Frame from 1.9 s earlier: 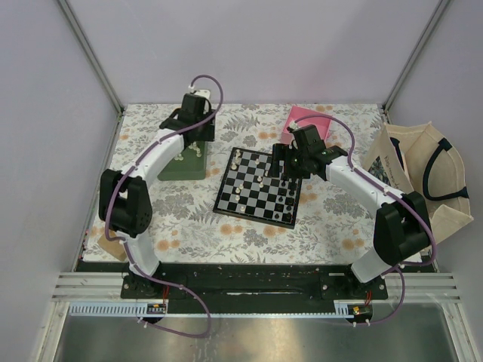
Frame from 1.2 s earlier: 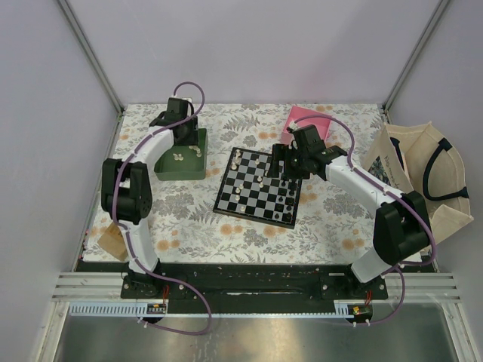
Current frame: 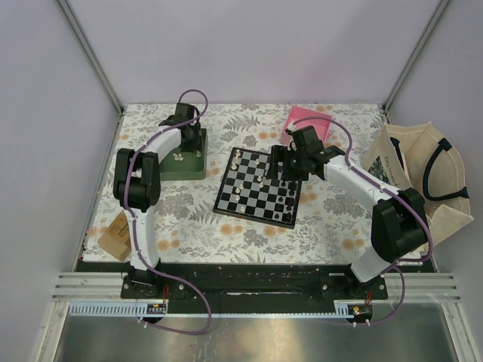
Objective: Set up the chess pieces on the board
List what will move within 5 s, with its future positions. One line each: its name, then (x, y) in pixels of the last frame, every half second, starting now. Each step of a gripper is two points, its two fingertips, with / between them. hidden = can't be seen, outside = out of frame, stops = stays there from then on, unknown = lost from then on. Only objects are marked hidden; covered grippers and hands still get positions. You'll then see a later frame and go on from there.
white chess piece: (198, 152) (198, 152) (195, 148) hidden (232, 165) (232, 170) stops
robot's left gripper: (193, 150)/(200, 149) (195, 150)/(198, 149) (192, 144)/(195, 144) (223, 148)/(226, 149) (229, 160)/(232, 160) (231, 165)/(234, 166) (231, 169)/(234, 170) (225, 163)/(237, 167) (190, 135)/(202, 135) (191, 141)/(199, 142) (193, 135)/(201, 135)

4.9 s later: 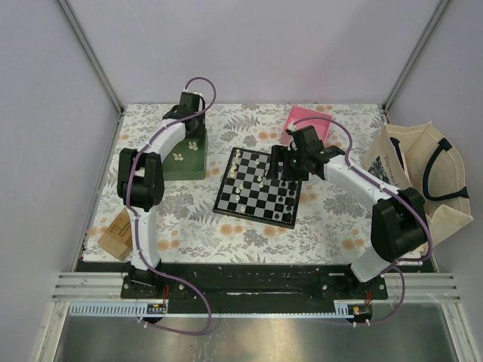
white chess piece: (195, 146) (195, 146) (195, 146) (195, 146) (195, 146) (194, 147) (193, 148) (191, 148) hidden (227, 183) (229, 182)
robot's left gripper: (192, 136)/(201, 136) (192, 141)/(200, 141) (192, 142)/(200, 142) (192, 141)/(199, 141) (192, 145)/(200, 145) (192, 144)/(198, 144) (194, 143)/(196, 144) (191, 144)/(193, 144) (214, 173)/(216, 173) (226, 181)/(228, 181) (230, 176)/(232, 177)

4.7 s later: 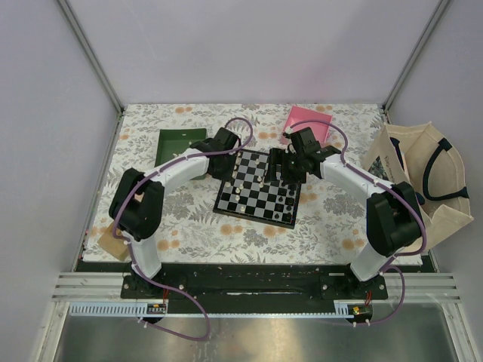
robot's left gripper: (227, 180)/(229, 180) (229, 177)/(232, 177) (227, 177)/(233, 179) (218, 166)/(233, 170) (188, 137)/(204, 137) (185, 149)/(200, 148) (183, 143)/(194, 142) (186, 141)/(194, 141) (187, 146)/(193, 145) stops

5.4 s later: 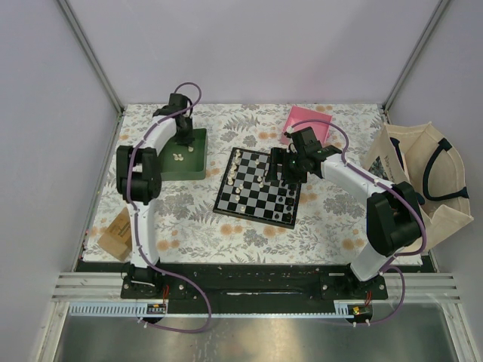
white chess piece: (190, 148) hidden hidden hidden hidden (228, 189) stops
robot's left gripper: (188, 145)/(190, 145) (212, 150)/(214, 150) (223, 179)/(225, 180) (225, 184)/(227, 185) (226, 186)/(228, 187) stops

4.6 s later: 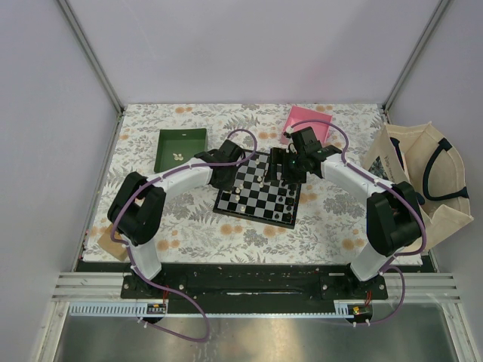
robot's left gripper: (224, 188)/(227, 189) (226, 188)/(228, 189) (227, 186)/(229, 187) (226, 187)/(228, 188) (222, 185)/(232, 188) (195, 155)/(214, 156) (168, 145)/(182, 143) (162, 149)/(173, 146) (168, 155)/(177, 152) stops

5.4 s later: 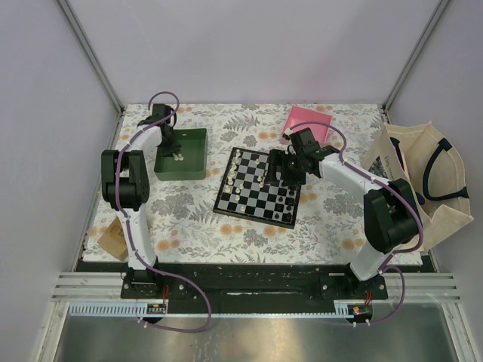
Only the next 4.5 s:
white chess piece: (176, 157) (176, 157) hidden hidden hidden (226, 197) stops
robot's left gripper: (172, 155)/(176, 154) (174, 154)/(174, 154) (181, 141)/(181, 141) (216, 179)/(217, 179) (225, 189)/(225, 189) (227, 195)/(227, 195) (225, 194)/(225, 194) (226, 192)/(227, 192) (221, 193)/(227, 194) (204, 166)/(220, 168)

